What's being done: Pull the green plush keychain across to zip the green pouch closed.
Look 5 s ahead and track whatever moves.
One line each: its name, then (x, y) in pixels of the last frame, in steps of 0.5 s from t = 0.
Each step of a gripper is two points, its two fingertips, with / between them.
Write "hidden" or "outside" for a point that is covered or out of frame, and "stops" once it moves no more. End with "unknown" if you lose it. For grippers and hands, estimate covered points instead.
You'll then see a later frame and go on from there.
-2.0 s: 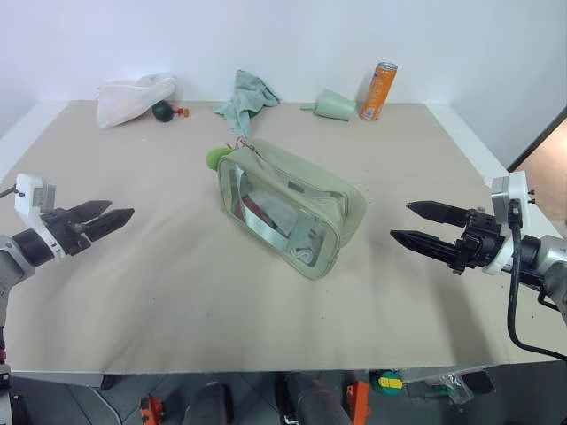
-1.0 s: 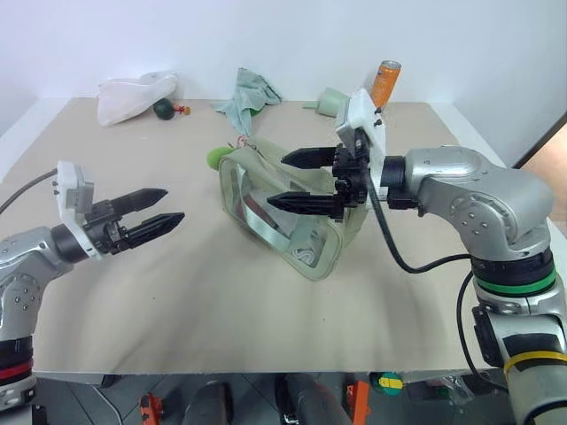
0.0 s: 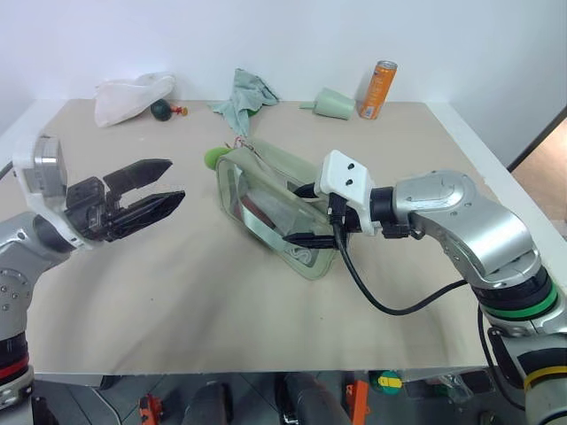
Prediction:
green zippered pouch: (291, 207) (285, 206) (309, 211) (299, 243) stops
green plush keychain: (221, 159) (214, 162) (225, 177) (209, 234) (214, 234) (214, 234) (214, 234) (213, 233) (213, 233) (213, 232) (216, 228)
left gripper: (173, 162)/(185, 192) (177, 170)/(190, 199) (148, 175)/(163, 190) (152, 174)/(166, 189) (167, 172)/(178, 189) (178, 174)/(187, 193) (198, 186)/(203, 215) (179, 198)/(186, 227) (168, 209)/(176, 239) (193, 229)/(200, 253) (206, 231)/(210, 239)
right gripper: (292, 192)/(283, 238) (307, 204)/(290, 220) (361, 193)/(340, 212) (331, 229)/(331, 246) (341, 182)/(348, 230) (397, 211)/(396, 254) (377, 229)/(369, 270) (377, 235)/(366, 256) (377, 238)/(364, 248) stops

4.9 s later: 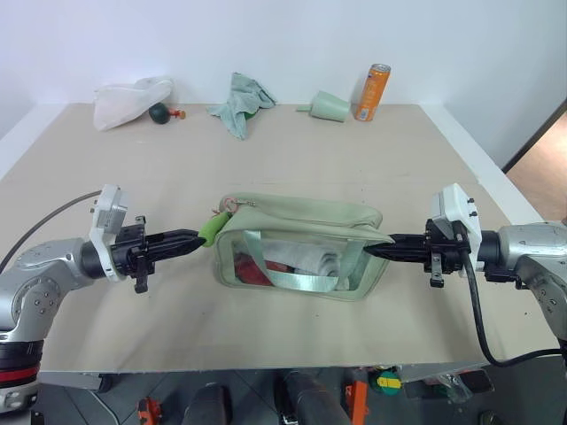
green zippered pouch: (301, 245) (301, 246) (301, 246) (301, 246) (301, 246) (301, 246) (302, 246) (304, 248) (309, 250) (314, 252) (315, 252)
green plush keychain: (213, 229) (232, 222) (251, 215) (267, 208) (265, 208) (265, 208) (265, 209) (266, 213) (269, 216) (273, 217) (274, 217)
left gripper: (202, 234)/(206, 240) (222, 218)/(226, 233) (242, 201)/(246, 226) (262, 185)/(266, 225) (191, 150)/(197, 186) (217, 225)/(222, 256) (223, 230)/(231, 247) (225, 235)/(233, 243) (226, 236)/(235, 243) stops
right gripper: (376, 239)/(362, 249) (376, 239)/(363, 249) (376, 239)/(363, 249) (376, 239)/(363, 249) (375, 239)/(362, 248) (374, 238)/(361, 247) (374, 238)/(362, 249) (375, 230)/(365, 256) (386, 178)/(376, 219) (314, 183)/(313, 237) (280, 191)/(282, 244)

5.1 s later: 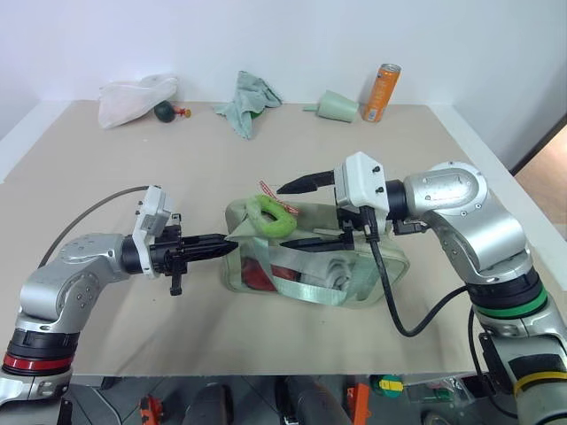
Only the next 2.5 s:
green plush keychain: (274, 217) (269, 206) (285, 204) (417, 208) hidden hidden
right gripper: (276, 192)/(279, 244) (277, 206)/(274, 223) (299, 204)/(298, 217) (421, 204)/(420, 212) (402, 248)/(399, 255) (397, 230)/(394, 265)

